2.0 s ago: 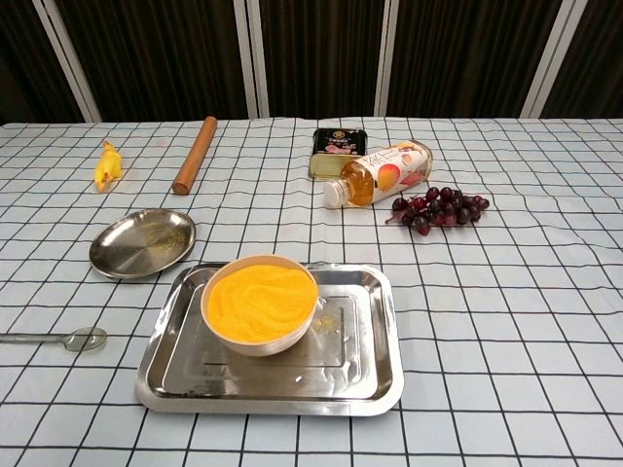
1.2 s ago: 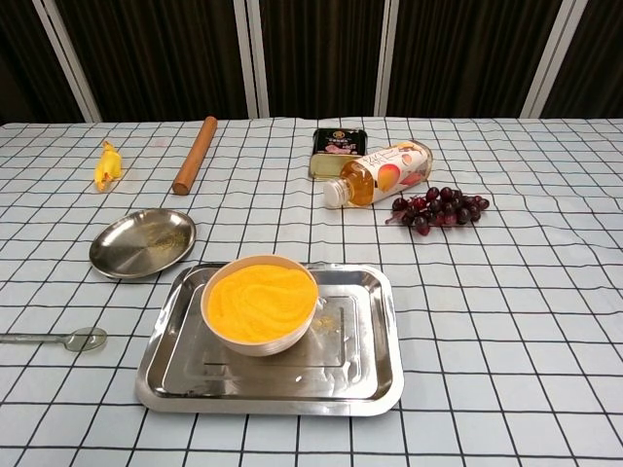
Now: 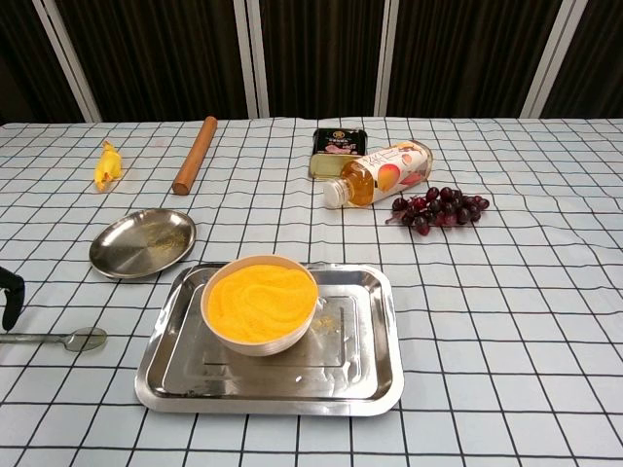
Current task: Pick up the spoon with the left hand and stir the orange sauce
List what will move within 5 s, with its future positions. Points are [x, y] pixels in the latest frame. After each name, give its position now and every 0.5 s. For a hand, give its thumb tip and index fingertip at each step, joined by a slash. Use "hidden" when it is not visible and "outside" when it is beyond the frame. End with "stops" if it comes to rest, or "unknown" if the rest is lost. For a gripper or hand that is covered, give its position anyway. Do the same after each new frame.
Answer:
clear plastic spoon: [54, 339] [54, 339] [55, 340] [54, 341] [56, 340] [56, 340] [56, 340] [55, 342] [69, 288] [115, 243] [201, 252]
left robot hand: [0, 348]/[7, 329] [15, 340]/[22, 326] [19, 341]/[26, 334] [19, 342]/[32, 325] [20, 342]/[30, 328] [25, 344]/[33, 331] [24, 345]/[29, 332] [25, 342]/[29, 331] [39, 286]/[43, 276] [85, 236]/[90, 226] [168, 239]/[173, 230]

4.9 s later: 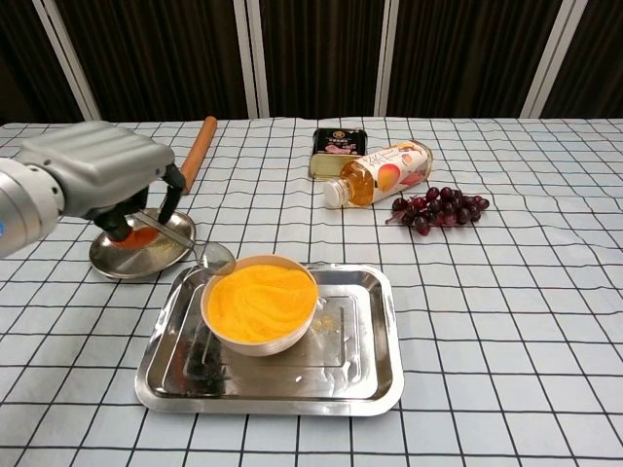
clear plastic spoon: [189, 244] [248, 281] [239, 292] [239, 292] [239, 292] [239, 292] [239, 292] [240, 290] [238, 284] [226, 282] [223, 282]
left robot hand: [157, 232]/[162, 223] [212, 269]/[217, 258] [173, 264]/[195, 223] [132, 239]/[151, 202] [159, 271]/[172, 239] [178, 282]/[189, 252] [187, 279]/[194, 258] [194, 273]/[197, 262] [193, 265]/[193, 260] [180, 265]/[180, 257] [170, 278]/[179, 253]

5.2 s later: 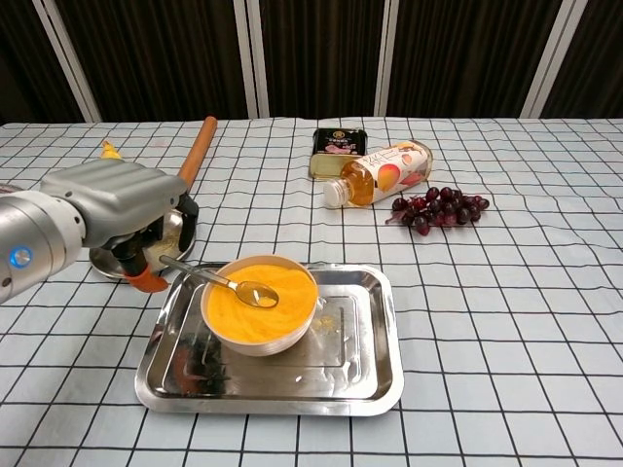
clear plastic spoon: [224, 282] [224, 282] [224, 282] [224, 282] [224, 284] [221, 286] [219, 261] [239, 249] [243, 249] [246, 252] [259, 260]
left robot hand: [166, 286]/[182, 250] [154, 270]/[169, 236] [161, 265]/[175, 245] [169, 271]/[180, 256] [172, 272]/[179, 260] [173, 266]/[178, 257] [174, 232]/[181, 224] [207, 204]/[216, 199] [223, 205]/[234, 202] [230, 213]/[241, 210] [246, 222]/[257, 218]

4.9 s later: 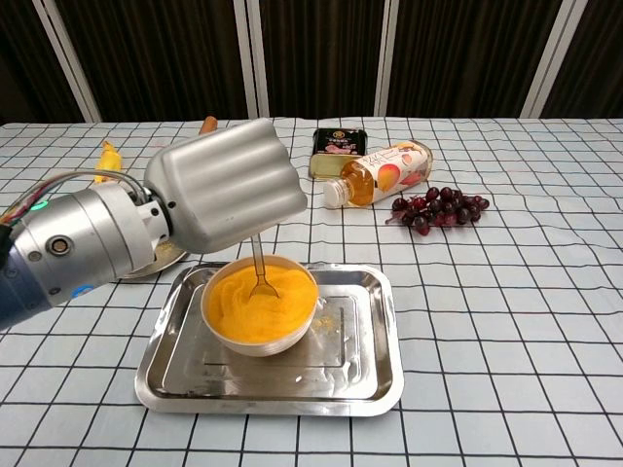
clear plastic spoon: [259, 261] [257, 259] [235, 240] [232, 253] [250, 267] [269, 253] [274, 253] [261, 257] [245, 259] [258, 271] [243, 271]
left robot hand: [247, 223]/[258, 219] [240, 217]/[252, 214] [212, 191]/[225, 190] [210, 206]/[223, 204] [234, 223]/[246, 220] [249, 208]/[263, 206] [250, 207]/[264, 205] [237, 216]/[250, 209] [219, 214]/[231, 208] [232, 224]/[244, 217] [218, 219]/[232, 215]

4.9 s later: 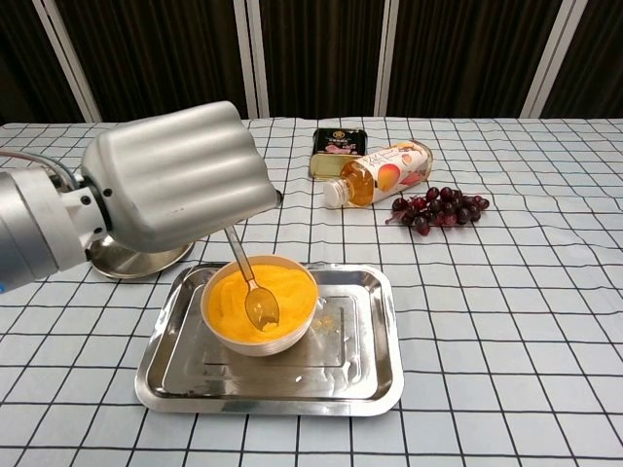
clear plastic spoon: [247, 274] [227, 258] [258, 248] [254, 266] [229, 247] [238, 233] [247, 253] [263, 252] [272, 243] [265, 241] [275, 243]
left robot hand: [222, 222]/[236, 217] [204, 209]/[218, 205] [229, 197]/[239, 191] [228, 214]/[241, 209] [201, 197]/[215, 195] [212, 184]/[225, 179] [229, 206]/[242, 203] [243, 209]/[256, 203] [248, 194]/[262, 188] [251, 193]/[266, 188] [265, 203]/[280, 199]

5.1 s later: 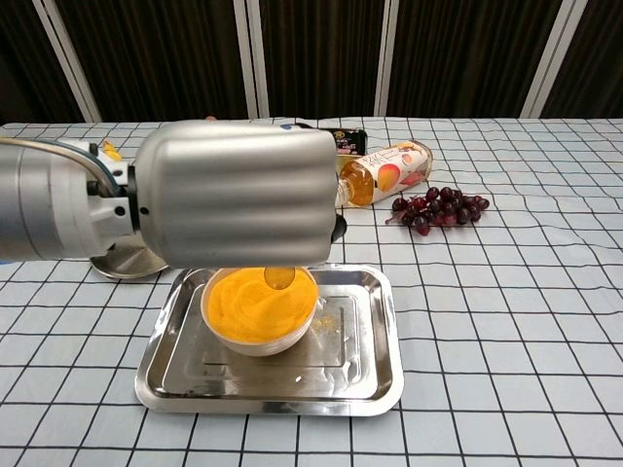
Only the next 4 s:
clear plastic spoon: [277, 243] [275, 216] [167, 152] [56, 188] [80, 214] [101, 238] [94, 240] stops
left robot hand: [269, 205]/[283, 201] [265, 172]/[279, 167] [125, 109]/[133, 100] [6, 163]/[6, 152] [35, 201]/[36, 191] [59, 230]/[63, 215] [38, 238]/[54, 196] [31, 235]/[56, 175] outside

